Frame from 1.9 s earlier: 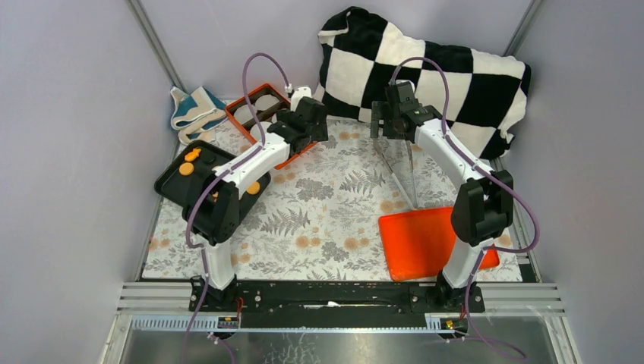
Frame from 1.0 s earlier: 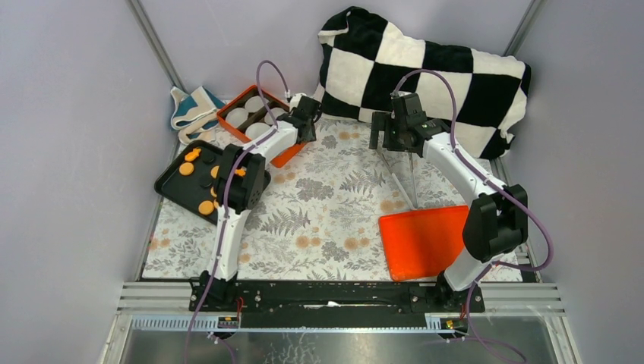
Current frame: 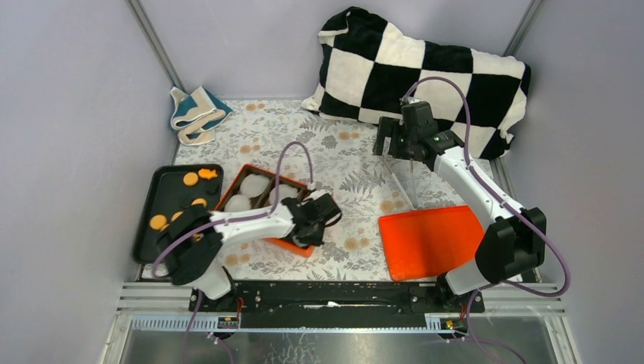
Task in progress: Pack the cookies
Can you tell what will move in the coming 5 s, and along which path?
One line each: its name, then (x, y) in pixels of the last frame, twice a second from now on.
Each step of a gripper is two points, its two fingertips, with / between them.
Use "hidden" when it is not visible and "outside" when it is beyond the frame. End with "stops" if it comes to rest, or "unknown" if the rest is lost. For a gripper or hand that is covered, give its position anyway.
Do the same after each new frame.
orange box with white paper cups: (270, 209) (272, 217) (273, 222) (273, 222) (273, 222) (275, 223) stops
black baking tray: (178, 213) (176, 214) (174, 215) (173, 215) (175, 214) (213, 185) (290, 136) (303, 150) (313, 159) stops
round orange cookie: hidden hidden hidden (178, 239) (179, 238) (209, 200) (274, 134) (302, 148) hidden hidden hidden
fish-shaped orange cookie: (199, 203) (194, 206) (191, 207) (169, 222) (171, 221) (201, 192) (263, 142) (287, 152) hidden (305, 164) (305, 164)
round orange cookie: (158, 222) hidden hidden (152, 220) (154, 218) (185, 192) (252, 144) (276, 146) (289, 151) stops
robot's left gripper: (313, 242)/(315, 242) (307, 227)/(335, 228) (253, 172)/(270, 162) (217, 180)/(230, 169) (210, 175)/(222, 162) (244, 157)/(257, 148) (331, 151)/(346, 147) (333, 180)/(348, 177) (349, 191)/(368, 191) (347, 197)/(367, 199) (338, 200)/(359, 202)
robot's right gripper: (374, 150)/(401, 153) (374, 155)/(400, 159) (370, 155)/(395, 159) (365, 159)/(389, 162) (364, 160)/(388, 163) (364, 160)/(388, 164) (367, 162)/(392, 166) (372, 158)/(398, 161) (386, 170)/(413, 173) (393, 190)/(420, 192) (396, 189)/(421, 192)

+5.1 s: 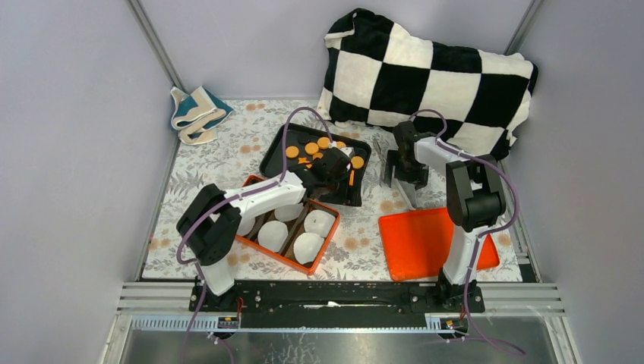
metal tongs: (401, 173) (401, 173) (404, 164) (395, 166) (376, 170) (359, 178) (352, 187) (355, 186) (354, 184) (354, 185) (350, 180)
robot's left gripper: (338, 200)/(359, 203) (338, 199)/(359, 202) (349, 184)/(370, 187) (339, 178)/(361, 181) (293, 166)/(315, 162) (293, 171)/(315, 167) (293, 175)/(315, 171) (292, 181)/(314, 177) (292, 185)/(314, 181) (295, 189)/(316, 184) (295, 191)/(316, 186)
robot's right gripper: (391, 186)/(415, 189) (397, 188)/(405, 189) (399, 178)/(407, 179) (396, 176)/(404, 177) (374, 183)/(383, 182) (356, 191)/(365, 189) (358, 202)/(369, 199) (360, 202)/(371, 198) (359, 200)/(370, 196) (360, 202)/(371, 198) (356, 199)/(366, 194)

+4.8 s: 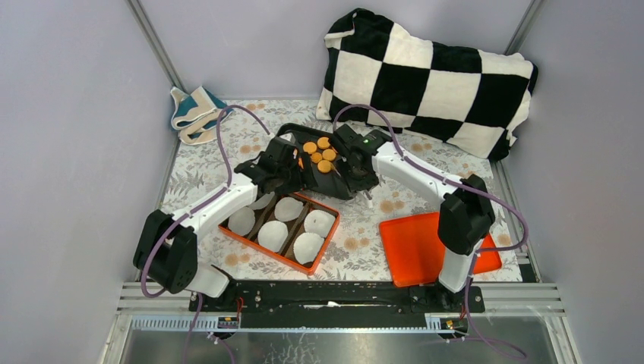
metal tongs: (351, 183) (348, 177) (345, 171) (338, 173) (336, 175) (336, 177) (334, 174) (309, 165) (282, 201) (283, 202) (289, 191)
round orange cookie: (323, 166) (323, 166) (323, 166) (323, 166) (322, 166) (321, 165) (320, 163) (287, 150) (259, 191) (264, 193) (266, 194)
robot's left gripper: (295, 189)/(316, 185) (294, 190)/(315, 185) (273, 178)/(292, 168) (257, 176)/(274, 164) (260, 175)/(276, 163) (260, 175)/(277, 163) (263, 179)/(279, 168) (235, 171)/(247, 154) (225, 159)/(239, 143) stops
robot's right gripper: (355, 195)/(366, 190) (355, 195)/(365, 191) (346, 181)/(355, 178) (332, 181)/(340, 178) (343, 189)/(351, 185) (339, 190)/(351, 185) (339, 186)/(346, 183) (320, 169)/(328, 165) (291, 209)/(298, 203) (292, 207)/(300, 201) (293, 204)/(300, 198)

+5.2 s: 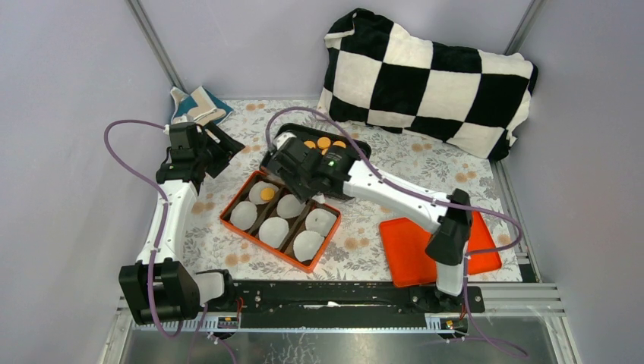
metal tongs: (292, 184) (315, 180) (322, 179) (315, 175) (298, 176) (272, 218) (273, 208) (283, 189) (312, 169) stops
fish-shaped orange cookie: hidden (305, 164) (304, 163) (298, 158) (276, 161) (247, 213) stops
robot's left gripper: (229, 160)/(243, 145) (232, 161)/(246, 145) (232, 161)/(246, 145) (232, 162)/(246, 147) (222, 152)/(236, 136) (212, 147)/(227, 131) (213, 147)/(229, 132) stops
robot's right gripper: (300, 193)/(310, 184) (325, 180)/(336, 173) (327, 192)/(337, 185) (324, 185)/(330, 181) (303, 185)/(310, 181) (283, 227)/(288, 221) (277, 222)/(285, 213) (287, 202)/(296, 192) (323, 180)/(333, 172) (319, 187)/(328, 179) (312, 174)/(316, 171)

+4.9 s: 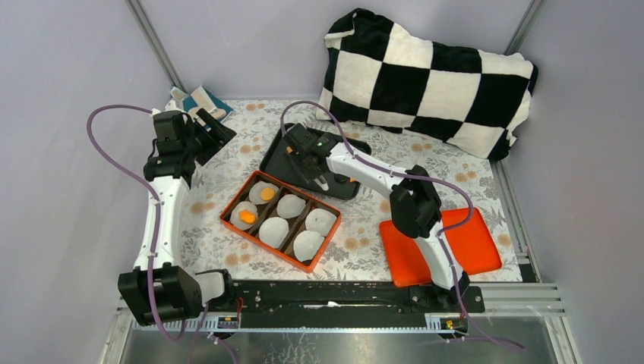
metal tongs: (307, 169) (316, 171) (310, 194) (310, 207) (308, 204) (309, 193) (326, 177) (339, 174) (339, 174) (319, 184) (305, 215)
round orange cookie: (292, 151) (300, 159) (291, 184) (289, 200) (289, 198) (289, 206) stops
round orange cookie: hidden hidden hidden (328, 154) (328, 154) hidden hidden (328, 154) (325, 152) (297, 163) (275, 201)
robot's right gripper: (311, 176)/(319, 172) (320, 176)/(327, 172) (328, 205)/(335, 200) (327, 219)/(334, 214) (324, 216)/(332, 209) (321, 209)/(330, 202) (332, 178)/(343, 172) (346, 185)/(357, 180) (343, 186)/(348, 183) (338, 172)/(346, 168) (320, 234)/(326, 228)

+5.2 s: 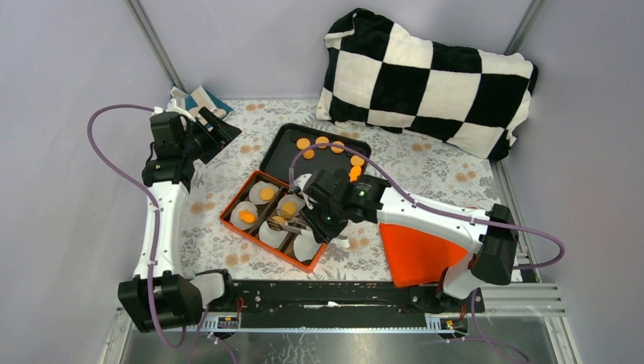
metal tongs: (307, 231) (305, 235) (311, 216) (340, 173) (350, 189) (345, 187) (340, 196) (339, 230) (342, 222) (341, 209) (333, 178)
round black cookie: (340, 176) (340, 176) (340, 176) hidden (338, 175) (328, 171) (316, 181) (316, 222) stops
robot's right gripper: (318, 239)/(324, 233) (315, 242)/(323, 233) (315, 227)/(323, 219) (352, 184)/(363, 178) (357, 204)/(368, 198) (351, 200)/(355, 198) (349, 205)/(356, 201) (354, 247)/(360, 242) (353, 243)/(363, 236) (353, 231)/(362, 226) (346, 190)/(356, 184)

